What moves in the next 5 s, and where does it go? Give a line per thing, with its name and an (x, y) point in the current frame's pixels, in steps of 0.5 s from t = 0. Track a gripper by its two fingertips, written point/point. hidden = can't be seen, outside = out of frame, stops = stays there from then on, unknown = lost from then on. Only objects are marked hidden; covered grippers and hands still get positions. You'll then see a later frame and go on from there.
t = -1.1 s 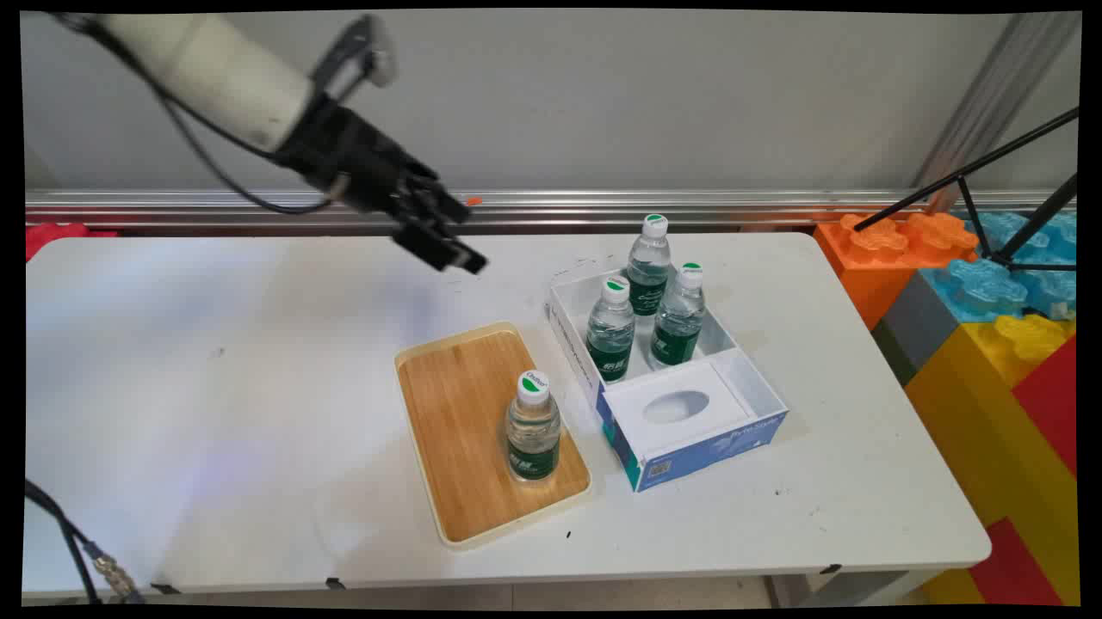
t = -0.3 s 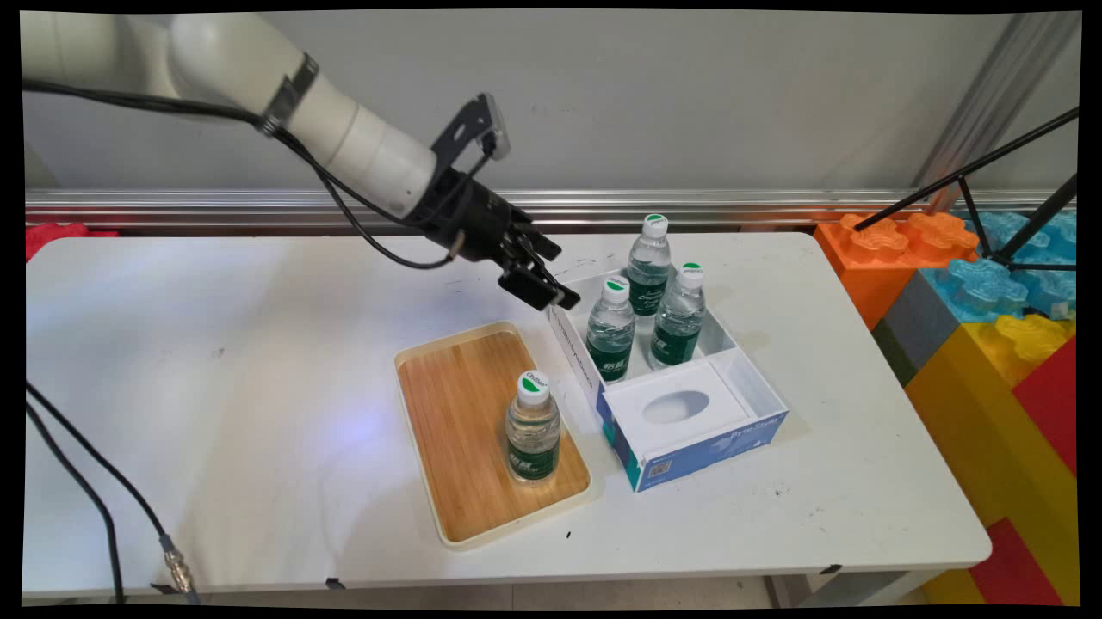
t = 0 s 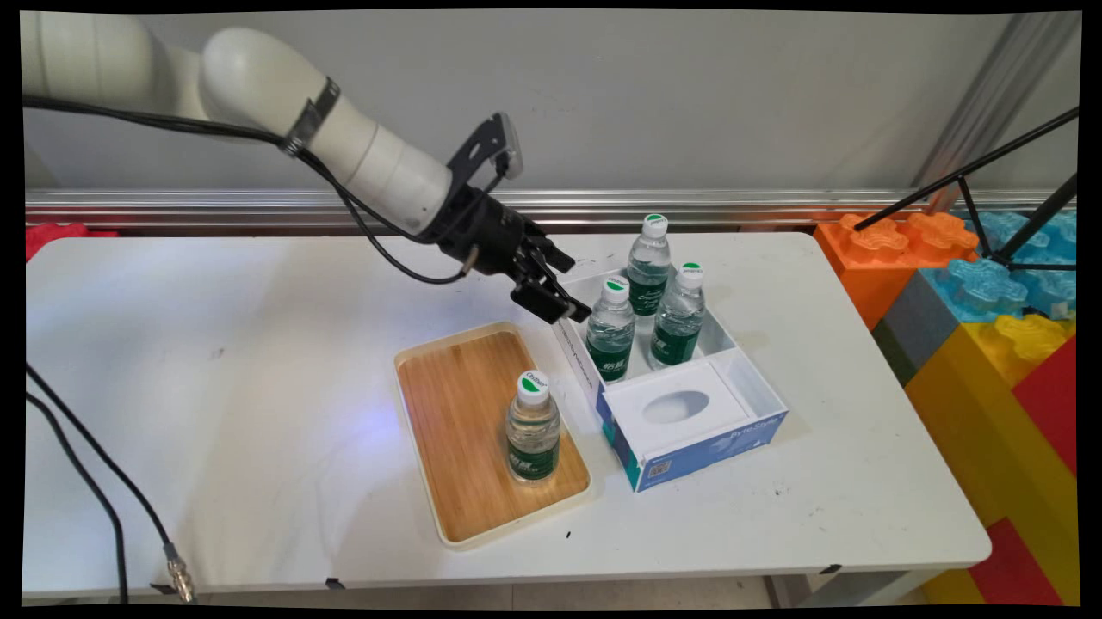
water bottle with green label: (610, 334) (610, 334) (610, 334) (610, 334) (612, 332) (619, 317) (624, 290) (604, 225) (542, 208) (475, 247) (445, 289)
black robot gripper: (585, 315)/(570, 265) (603, 323)/(589, 274) (614, 331)/(601, 282) (622, 338)/(609, 287) (630, 337)/(618, 296) (640, 319)/(629, 286) (647, 289)/(635, 256) (628, 223)/(618, 190) (564, 203)/(557, 172) (494, 243)/(485, 212) (463, 286)/(455, 254)

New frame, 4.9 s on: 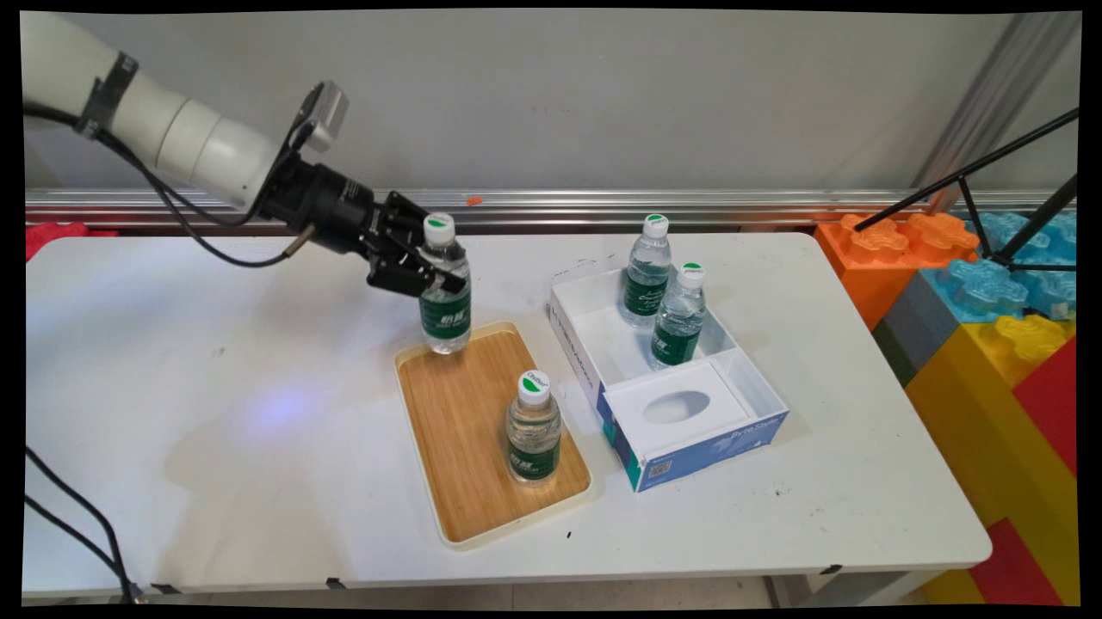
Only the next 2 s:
water bottle with green label: (444, 287) (454, 303) (467, 311) (475, 315) (483, 319)
black robot gripper: (462, 284)/(455, 251) (471, 301)/(462, 268) (484, 309)/(475, 277) (492, 313)/(483, 280) (500, 316)/(491, 283)

